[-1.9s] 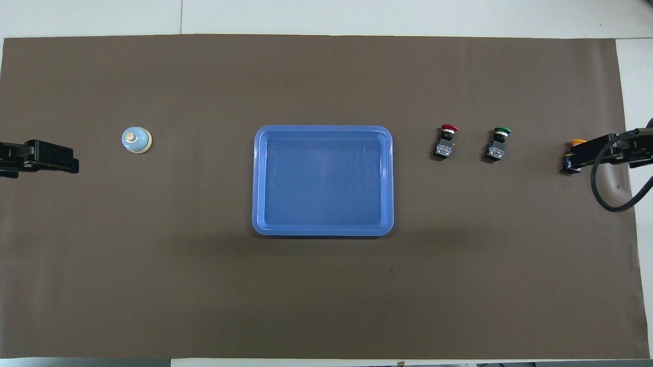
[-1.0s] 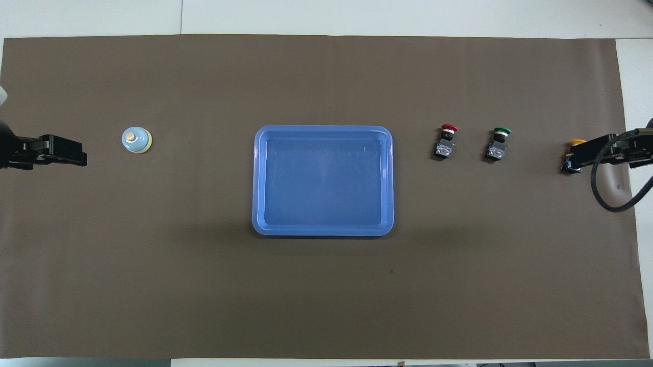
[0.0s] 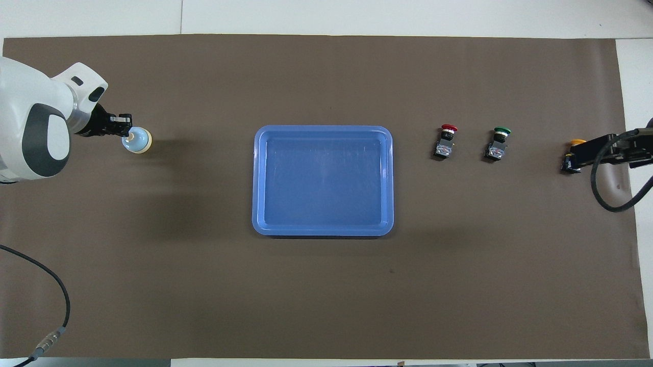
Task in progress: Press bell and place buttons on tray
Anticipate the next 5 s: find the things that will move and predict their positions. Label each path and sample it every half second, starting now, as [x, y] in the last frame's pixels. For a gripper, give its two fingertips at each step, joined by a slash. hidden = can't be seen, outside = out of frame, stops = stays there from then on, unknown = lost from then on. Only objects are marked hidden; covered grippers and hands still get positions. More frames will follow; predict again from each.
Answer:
robot's left gripper: [122, 130]/[121, 130] [125, 132]/[124, 132] [109, 129]/[103, 130] [66, 135]/[18, 141] [48, 164]/outside [55, 174]/outside [46, 178]/outside [54, 171]/outside [45, 145]/outside [50, 147]/outside [42, 148]/outside
robot's right gripper: [632, 160]/[577, 161] [632, 160]/[577, 161] [632, 160]/[577, 161] [632, 160]/[577, 161] [632, 165]/[577, 166] [632, 165]/[577, 166] [633, 165]/[577, 166] [623, 163]/[569, 160] [545, 158]/[500, 152] [499, 146]/[460, 141] [472, 137]/[435, 134]

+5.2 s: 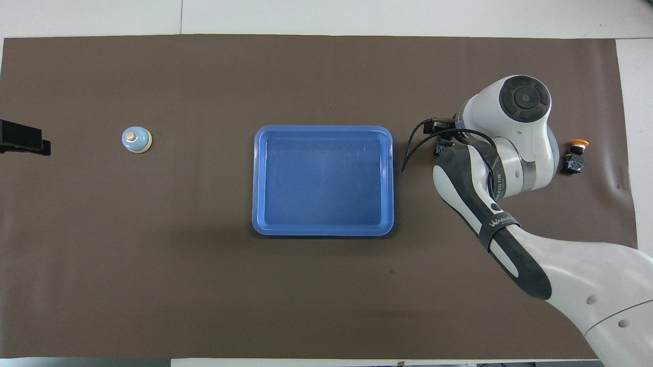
red push button: [445, 142] [445, 142] [445, 142] [445, 138] hidden hidden [357, 174] stops
robot's left gripper: [39, 148]/outside outside outside stops
robot's right gripper: [470, 135]/[433, 131] [464, 136]/[429, 133] [453, 135]/[436, 134] [452, 134]/[440, 132] [433, 118]/[419, 116] [367, 148]/[353, 146] [364, 165]/[352, 163] [365, 170]/[353, 166] [382, 162]/[348, 149] [465, 124]/[427, 107] [524, 131]/[486, 120]

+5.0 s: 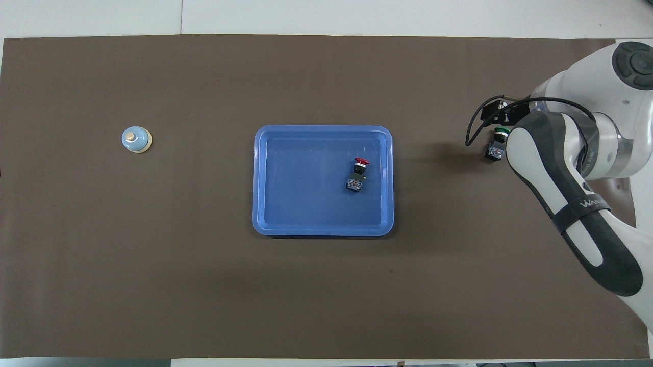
green push button: [498, 144] [498, 144] [497, 144] [496, 143] [463, 131] [400, 114] hidden hidden hidden [321, 174] [321, 174]
robot's right gripper: [524, 132]/[487, 122] [511, 145]/[477, 135] [511, 150]/[479, 141] [499, 149]/[484, 145] [488, 124]/[471, 121] [385, 140]/[368, 136] [331, 168]/[315, 164] [329, 178]/[314, 175] [332, 180]/[311, 176] [359, 166]/[322, 154] [478, 119]/[437, 106]

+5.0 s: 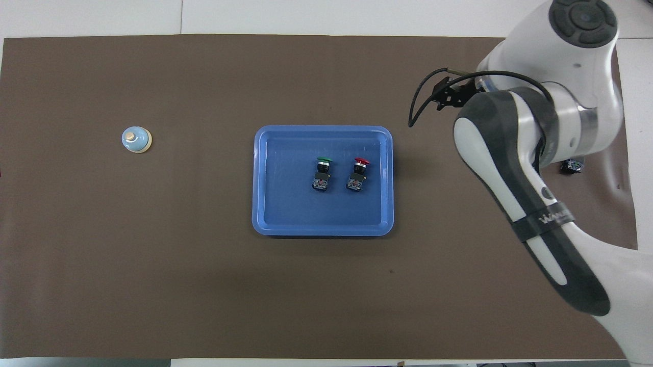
yellow push button: [575, 156] [575, 156] [575, 156] [575, 156] [574, 155] [564, 147] [534, 120] hidden hidden hidden hidden
robot's right gripper: [485, 118]/[443, 105] [586, 120]/[543, 112] [606, 143]/[567, 135] [590, 153]/[553, 146] [577, 152]/[560, 148] [573, 138]/[556, 135] [501, 113]/[483, 110] [369, 145]/[352, 140] [308, 174]/[292, 169] [296, 186]/[281, 183] [299, 189]/[281, 184]

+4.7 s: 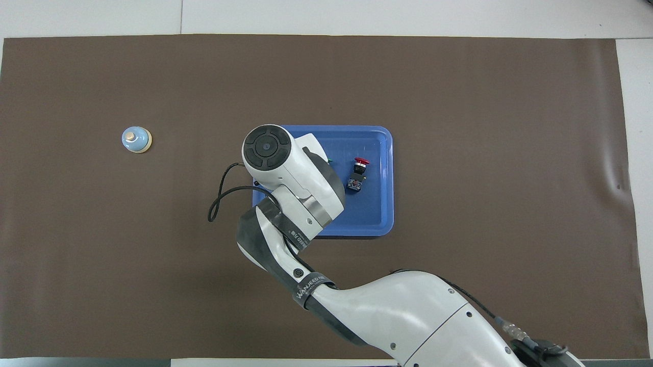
robot's left gripper: outside outside outside [27, 179]/outside [82, 131]/[82, 131] [117, 126]/[117, 126] [118, 130]/[118, 130] [121, 130]/[121, 130] [126, 134]/[126, 134] [122, 137]/[121, 137] [83, 135]/[51, 138]
robot's right gripper: [297, 186]/[282, 182] [302, 191]/[274, 184] [334, 168]/[299, 154] [425, 124]/[385, 106] [505, 111]/[459, 101] [588, 113]/[537, 110] [637, 140]/[581, 139] [648, 154]/[591, 153] stops

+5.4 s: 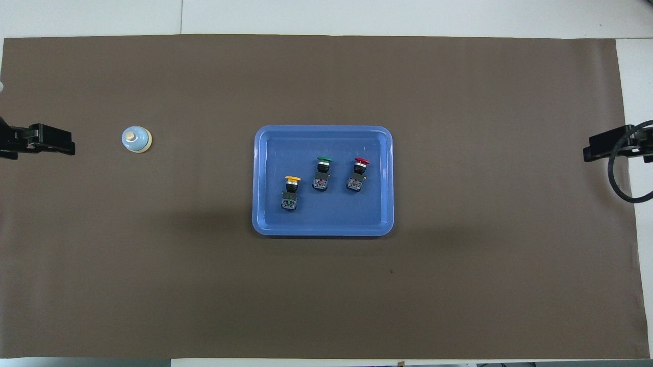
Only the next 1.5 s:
robot's left gripper: [60, 153]/[3, 158] [57, 162]/outside [63, 165]/[6, 170] [68, 166]/[12, 169]

